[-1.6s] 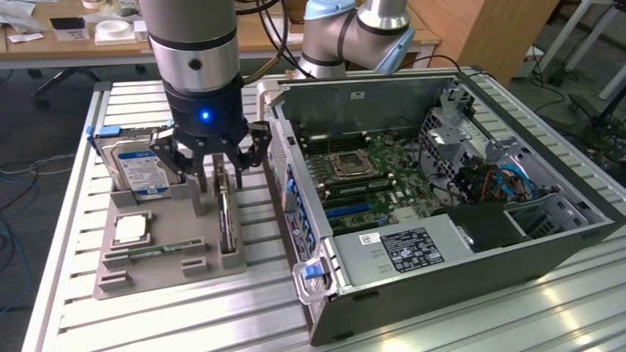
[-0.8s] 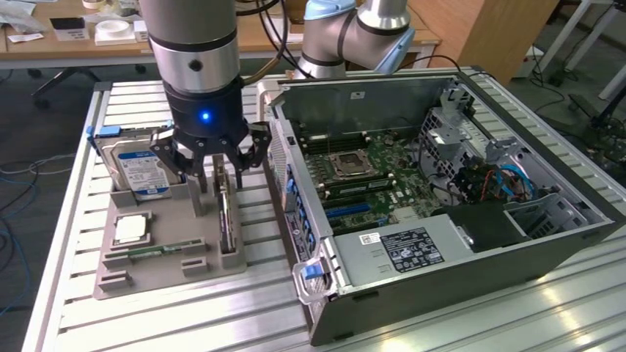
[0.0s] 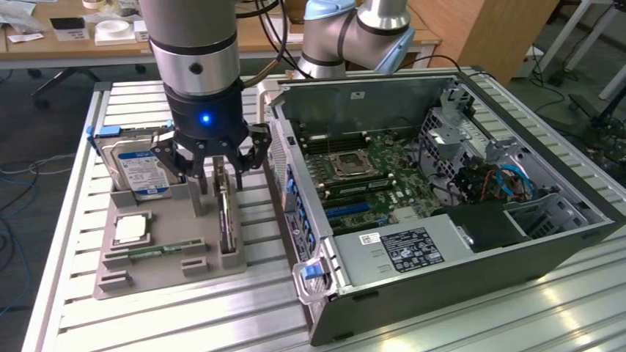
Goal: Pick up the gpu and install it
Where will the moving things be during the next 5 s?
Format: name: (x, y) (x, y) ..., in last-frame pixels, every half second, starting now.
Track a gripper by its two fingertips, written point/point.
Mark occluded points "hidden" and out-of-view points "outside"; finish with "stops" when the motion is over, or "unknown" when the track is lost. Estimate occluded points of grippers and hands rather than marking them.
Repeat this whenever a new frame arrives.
gripper: (238, 186)/(206, 190) (238, 186)/(206, 190) (238, 189)/(207, 192) (238, 193)/(207, 196) (239, 195)/(208, 199) (239, 199)/(209, 202) (239, 203)/(209, 206) (240, 206)/(210, 210) stops

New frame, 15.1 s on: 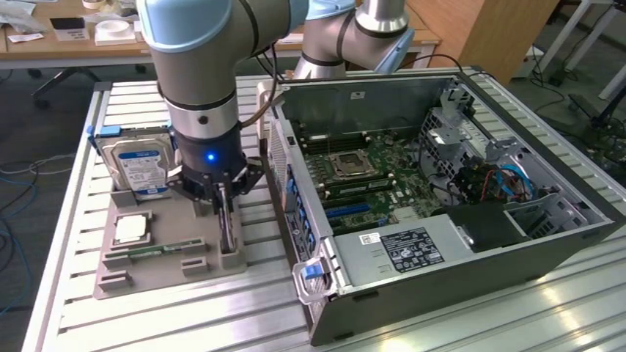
graphics card: (225, 206) (224, 202) (223, 197) (222, 192) (221, 188) (220, 184) (220, 180) (219, 176) (218, 172) stops
gripper: (229, 208)/(218, 210) (228, 205)/(217, 206) (228, 199)/(216, 201) (227, 193)/(215, 195) (226, 188)/(214, 189) (225, 182)/(213, 184) (225, 177)/(212, 178) (224, 171)/(211, 173) stops

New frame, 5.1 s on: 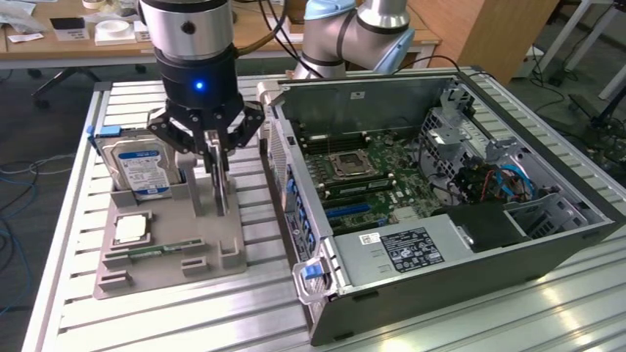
graphics card: (218, 168) (217, 162) (215, 155) (214, 148) (213, 141) (212, 134) (211, 128) (210, 124) (210, 123) (209, 119) (208, 114)
gripper: (223, 167)/(211, 168) (223, 161)/(210, 162) (222, 153)/(208, 155) (221, 146)/(207, 147) (220, 139)/(206, 140) (219, 132)/(205, 133) (218, 125)/(203, 126) (217, 121)/(203, 122) (217, 120)/(203, 122) (217, 116)/(202, 118) (216, 111)/(201, 112)

